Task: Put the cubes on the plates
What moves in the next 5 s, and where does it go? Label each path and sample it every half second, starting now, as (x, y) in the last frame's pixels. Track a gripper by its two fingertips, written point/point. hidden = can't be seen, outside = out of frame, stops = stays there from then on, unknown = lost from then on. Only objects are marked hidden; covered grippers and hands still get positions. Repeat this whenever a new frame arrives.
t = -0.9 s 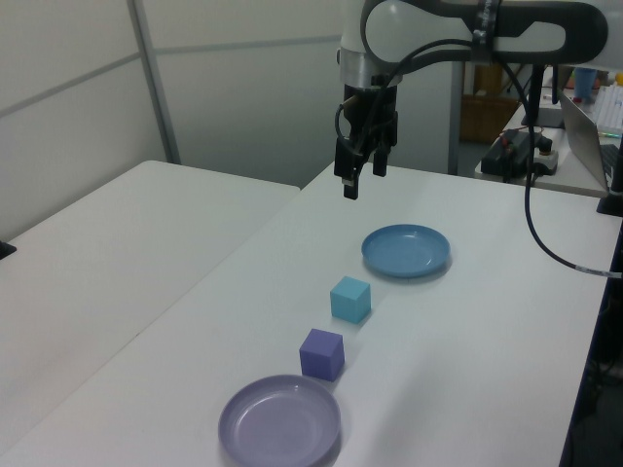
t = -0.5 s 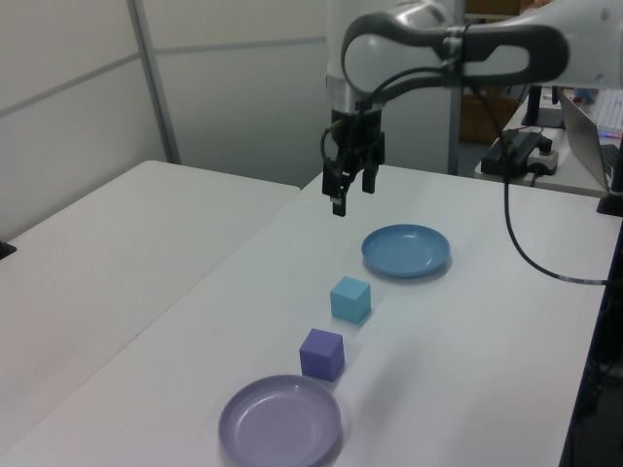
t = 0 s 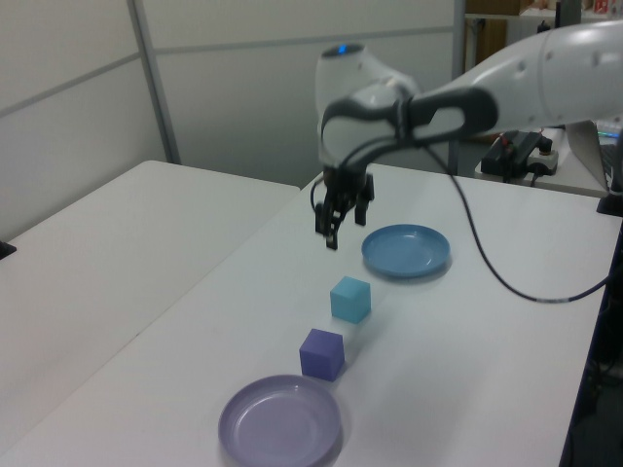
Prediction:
light blue cube: (350, 300) (350, 300) (355, 297) (367, 268) (393, 247) (401, 246) stops
purple cube: (322, 354) (322, 354) (322, 354) (322, 354) (322, 354) (322, 354) (322, 354) (322, 354) (322, 355) (322, 355) (309, 346)
gripper: (360, 228)/(333, 250) (363, 270)/(341, 296) (369, 282)/(349, 309) (372, 263)/(358, 279) (408, 230)/(395, 244) (408, 231)/(390, 251) (371, 237)/(349, 259) (336, 298)/(313, 325) (335, 336)/(315, 368) (337, 341)/(323, 361) (327, 322)/(315, 340)

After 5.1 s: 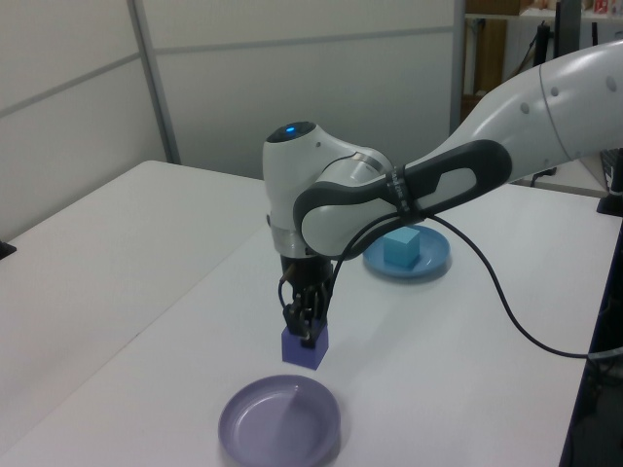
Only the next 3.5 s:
purple cube: (305, 342) (292, 389) (288, 408) stops
gripper: (320, 327)/(308, 346) (305, 376)/(293, 400) (297, 355)/(278, 397) (341, 247)/(316, 279) (378, 195)/(349, 219) (380, 186)/(351, 210) (383, 201)/(354, 225) (378, 208)/(348, 230)

